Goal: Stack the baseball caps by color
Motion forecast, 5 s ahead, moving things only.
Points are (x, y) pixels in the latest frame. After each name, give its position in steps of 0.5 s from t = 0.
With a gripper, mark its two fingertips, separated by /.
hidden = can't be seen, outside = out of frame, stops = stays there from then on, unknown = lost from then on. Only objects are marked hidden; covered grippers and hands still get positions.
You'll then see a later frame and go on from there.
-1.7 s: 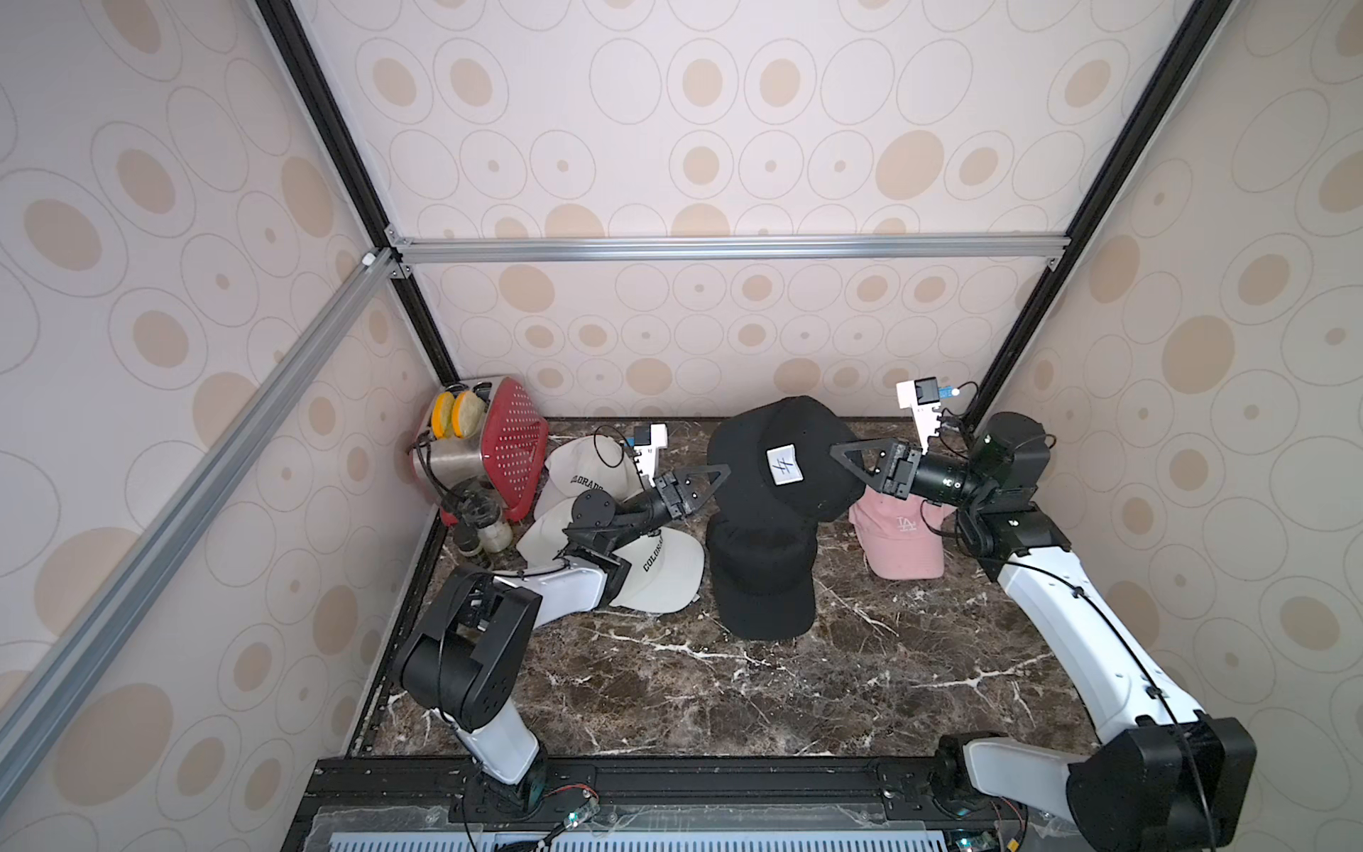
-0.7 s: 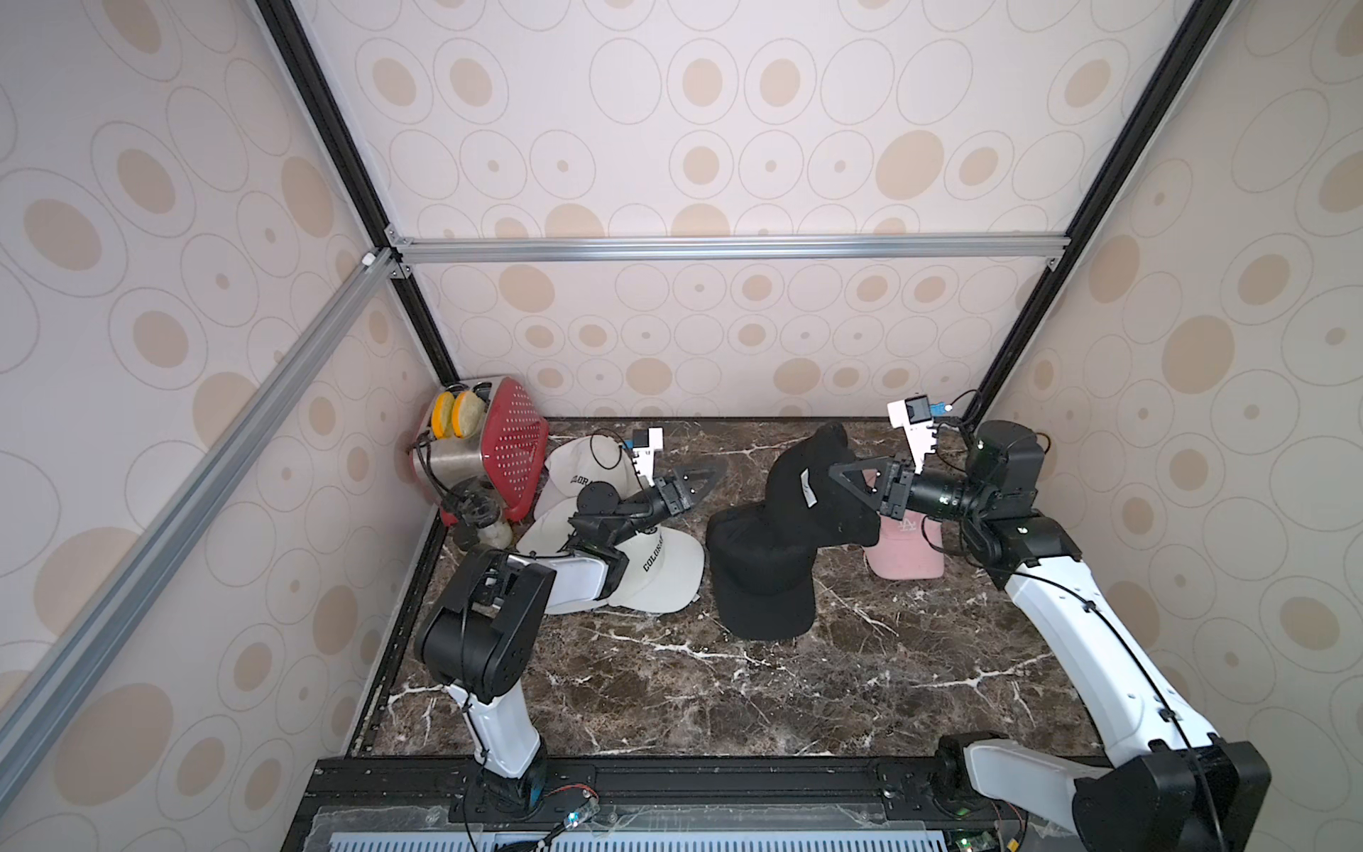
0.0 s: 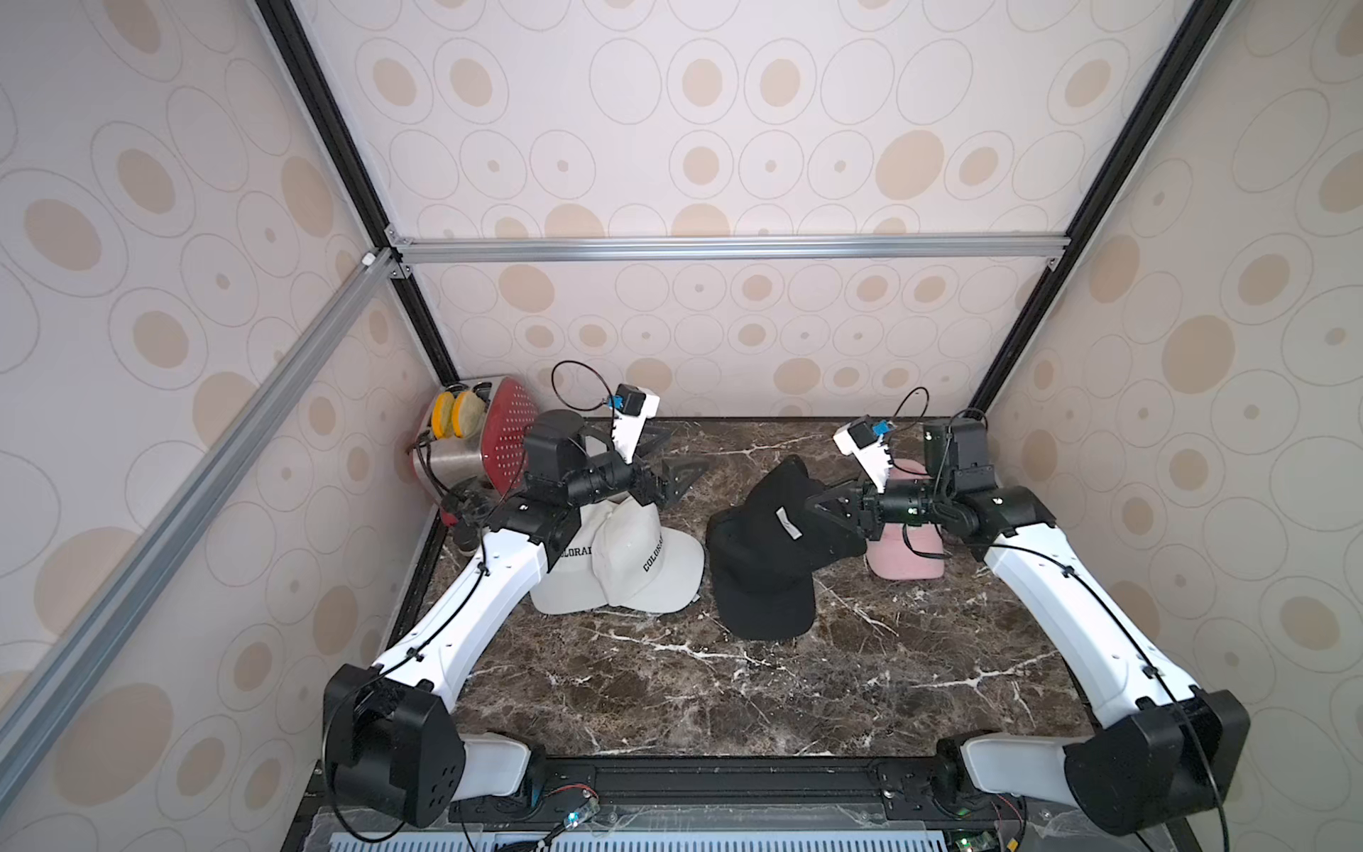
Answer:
black cap with white patch: (794, 518) (777, 551) (763, 576) (758, 580) (754, 584) (750, 586) (750, 587) (758, 584) stops
robot's left gripper: (673, 435)/(708, 466) (717, 496)/(715, 555) (740, 515)/(731, 576) (741, 554)/(735, 578) (732, 559)/(731, 562) (722, 556)/(721, 559) (720, 560)/(719, 563) (740, 559)/(740, 562) (749, 561)/(750, 563) (745, 570)/(746, 571) (743, 555)/(747, 561)
robot's right gripper: (807, 503)/(809, 499) (794, 543)/(794, 536) (777, 575)/(775, 567) (774, 580)/(772, 571) (790, 591)/(785, 550) (802, 590)/(797, 551) (806, 571)/(802, 553) (803, 550)/(803, 546) (810, 556)/(812, 555) (807, 559)/(811, 558) (805, 547)/(814, 544)

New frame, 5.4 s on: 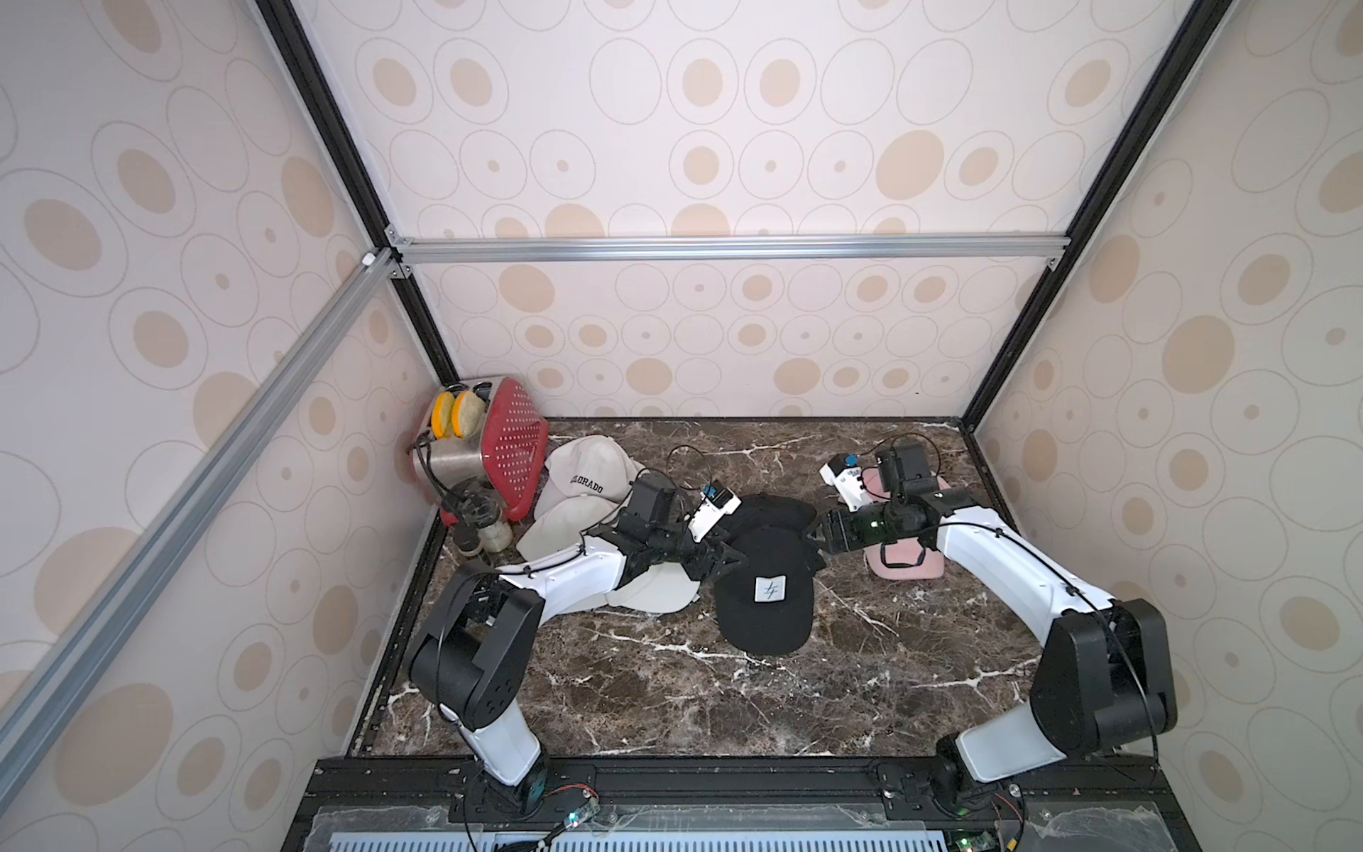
robot's left gripper: (729, 537)/(747, 561) (719, 509)/(751, 541) (729, 510)/(760, 544) (705, 448)/(749, 459) (697, 481)/(740, 491) (700, 489)/(741, 507) stops
robot's right gripper: (804, 536)/(828, 531) (820, 530)/(866, 524) (822, 600)/(863, 598) (805, 662)/(819, 656) (800, 674)/(801, 673) (790, 684)/(792, 683) (795, 700)/(796, 698) (784, 675)/(785, 674) (784, 657)/(785, 656) (775, 652)/(781, 646) (777, 606)/(788, 599)

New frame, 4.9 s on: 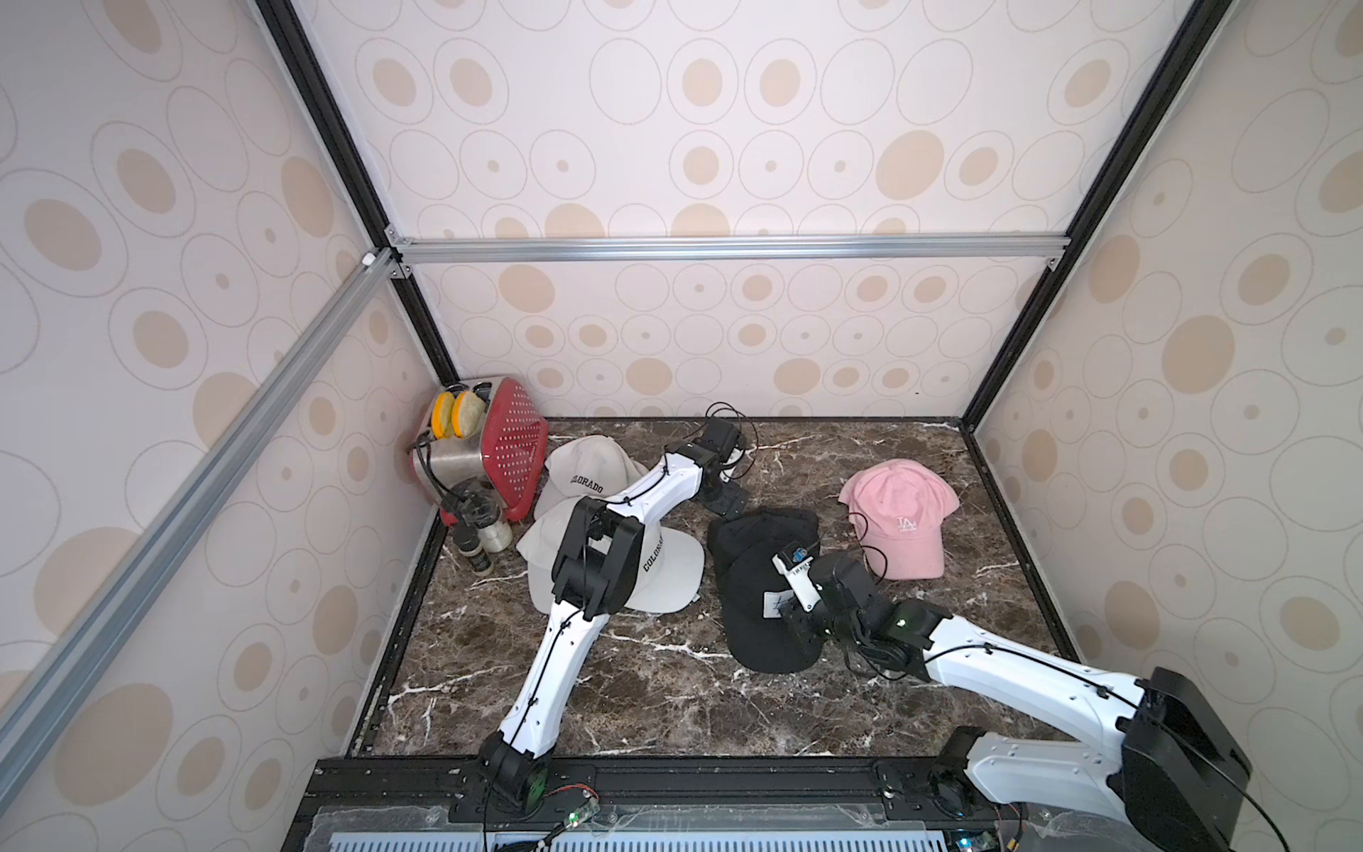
black cap with white patch: (771, 603) (765, 591) (765, 578) (763, 565) (760, 552) (759, 549) (769, 545) (777, 537) stops
plain black cap: (765, 575) (763, 571) (761, 563) (759, 552) (756, 539) (757, 539) (767, 533) (775, 527) stops
robot's left gripper: (699, 489)/(739, 509) (698, 488)/(737, 508) (696, 480)/(736, 501) (683, 396)/(733, 415) (666, 471)/(717, 473) (686, 515)/(732, 510) (717, 518)/(758, 514) (740, 495)/(779, 491) (727, 486)/(770, 484) (633, 488)/(687, 479) (557, 561)/(607, 540)
robot's right gripper: (780, 610)/(791, 603) (762, 580)/(773, 574) (765, 574)/(775, 569) (771, 570)/(782, 566) (767, 562)/(784, 557) (796, 531)/(844, 526) (808, 541)/(856, 540) (821, 542)/(870, 543) (821, 541)/(871, 542) (809, 531)/(852, 530) (808, 535)/(850, 535)

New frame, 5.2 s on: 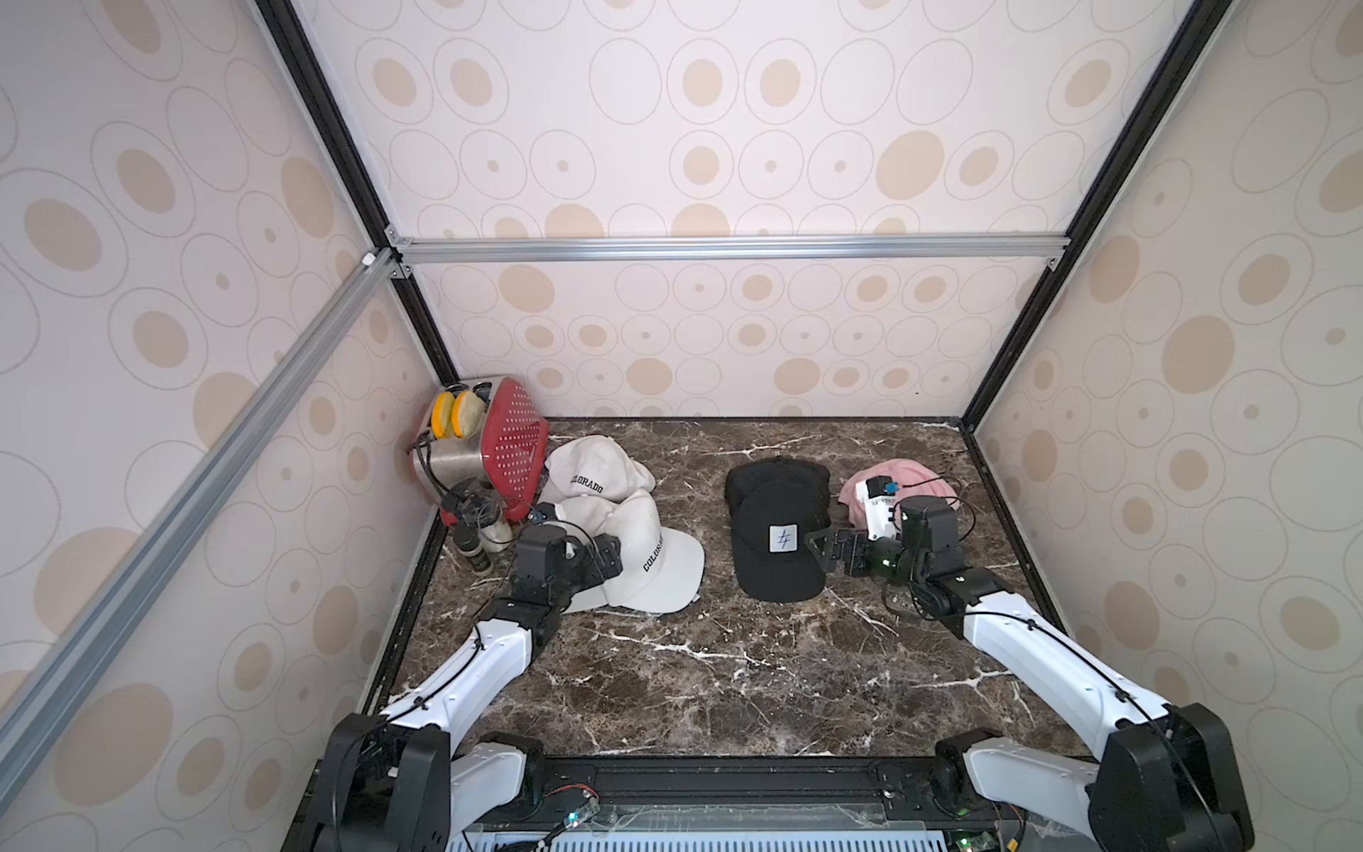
white Colorado cap: (643, 558) (640, 556) (637, 554) (657, 568) (682, 587) (707, 605) (710, 606) (710, 603) (716, 596) (730, 596) (720, 609)
robot's left gripper: (570, 559)/(616, 541) (594, 557)/(629, 542) (617, 548)/(628, 543) (635, 532)/(637, 532) (663, 552)/(663, 553) (684, 581)/(683, 583) (688, 583)/(687, 585) (689, 576)/(688, 578) (690, 565)/(688, 572) (663, 517)/(689, 535) (550, 538)/(603, 522)
robot's right gripper: (807, 538)/(849, 538) (806, 542)/(847, 543) (805, 543)/(846, 543) (805, 544)/(847, 543) (793, 539)/(828, 529) (785, 549)/(815, 532) (747, 551)/(760, 511) (730, 567)/(728, 533) (723, 550)/(723, 548) (734, 553)/(734, 551) (710, 578)/(711, 577)

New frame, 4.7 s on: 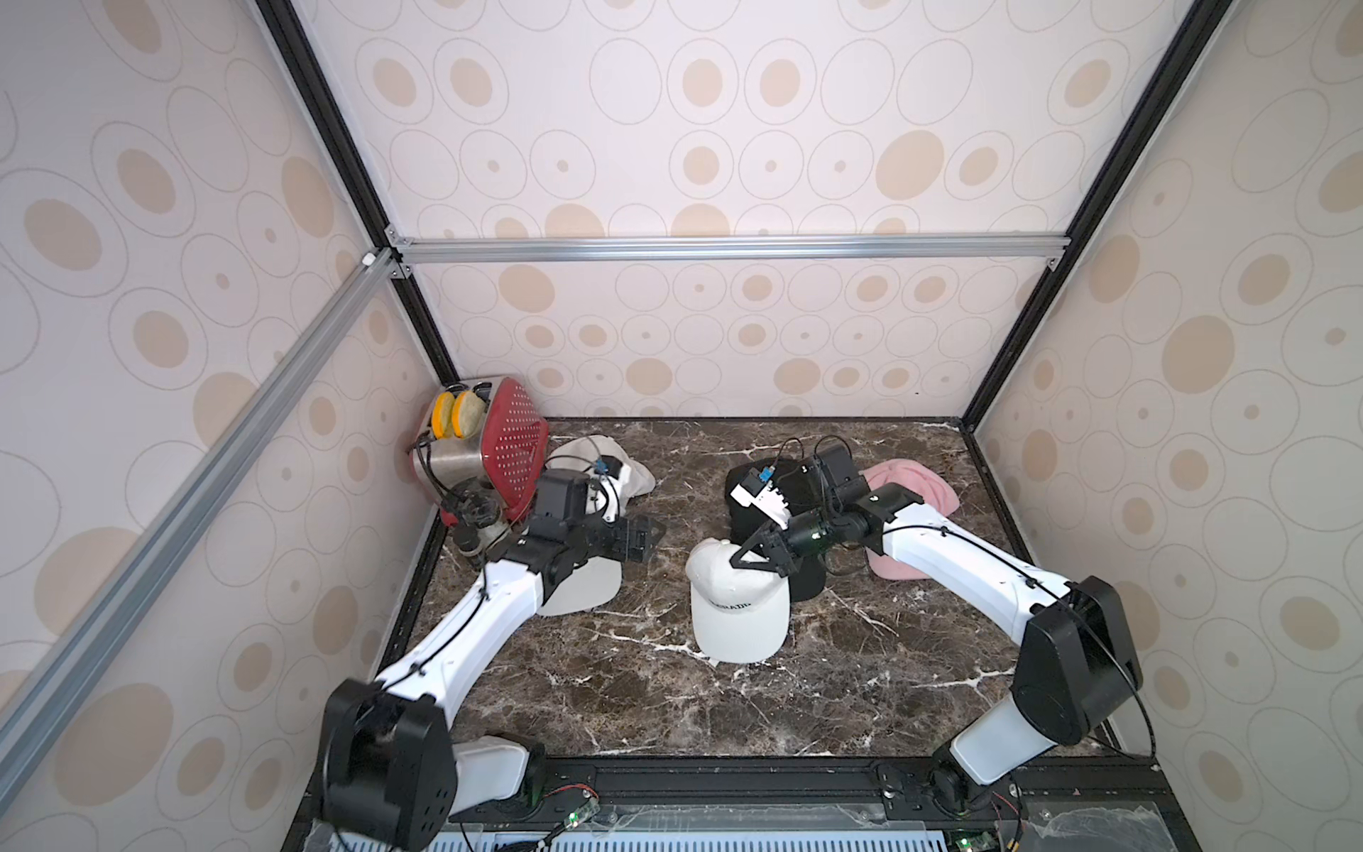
white Colorado cap: (737, 599) (708, 616) (679, 633) (678, 633) (677, 633) (680, 631) (680, 624) stops
robot's left gripper: (621, 520)/(663, 528) (538, 572)/(588, 546) (541, 592)/(589, 564) (586, 637)/(626, 619) (617, 646)/(650, 634) (641, 681)/(681, 681) (642, 677)/(682, 680) (649, 670)/(690, 675) (658, 672)/(700, 689) (646, 652)/(683, 663) (659, 654)/(691, 666)
robot's right gripper: (732, 563)/(733, 562) (694, 579)/(695, 578) (694, 587)/(695, 587) (699, 586)/(711, 577) (682, 586)/(700, 570) (677, 589)/(695, 575) (679, 583)/(680, 582) (669, 576)/(672, 574) (675, 575)/(679, 574) (677, 574)/(680, 573) (667, 567)/(671, 565)

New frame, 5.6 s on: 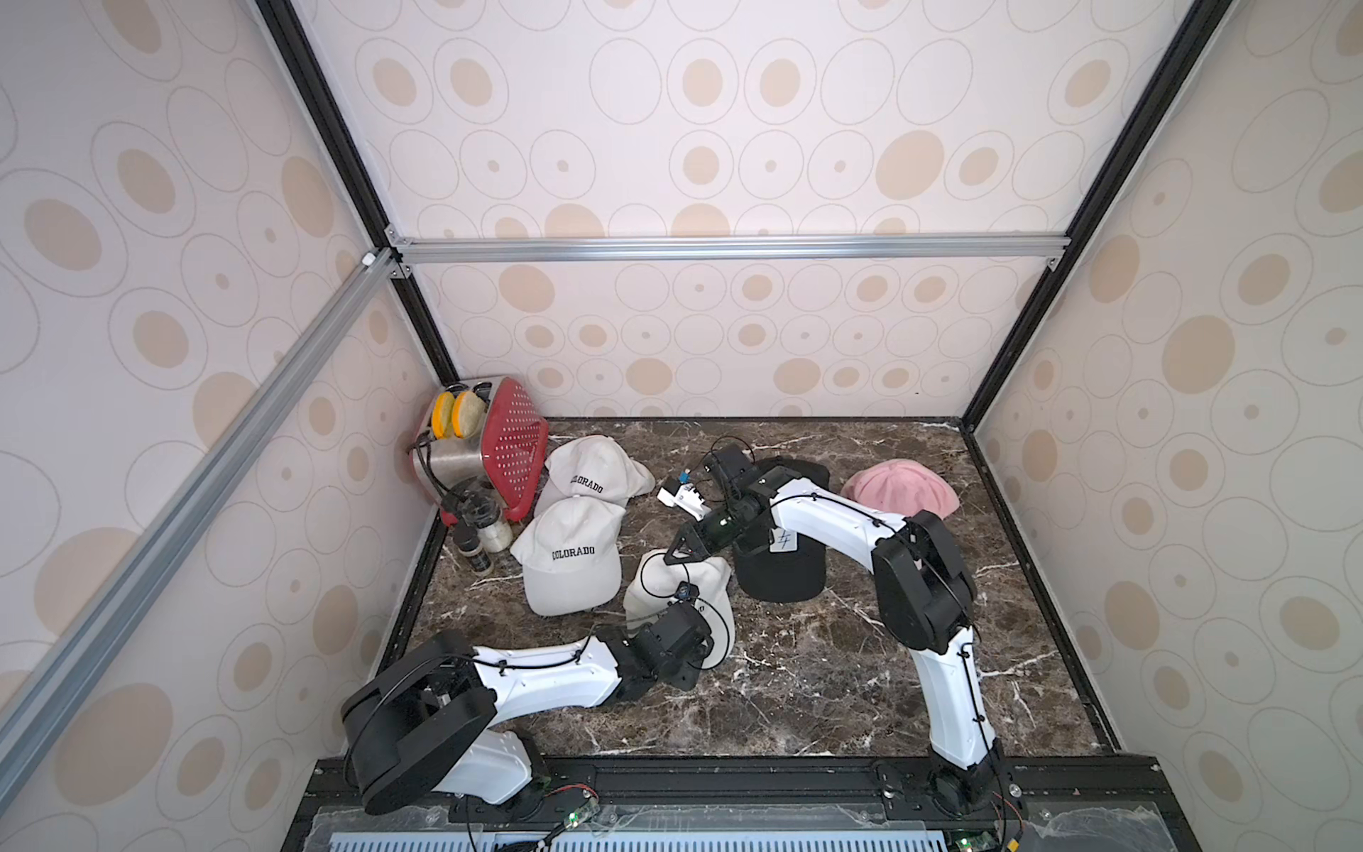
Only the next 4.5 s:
robot's left gripper: (668, 652)/(698, 664) (672, 655)/(704, 669) (648, 664)/(694, 684) (582, 582)/(640, 580) (544, 565)/(598, 541) (537, 596)/(573, 552) (549, 627)/(569, 578) (555, 623)/(570, 576) (555, 604)/(566, 563) (560, 593)/(565, 574)
robot's right gripper: (666, 561)/(669, 559) (671, 558)/(675, 556) (684, 541)/(688, 540) (683, 562)/(687, 561) (672, 549)/(691, 540) (730, 535)/(774, 510) (769, 535)/(821, 516) stops

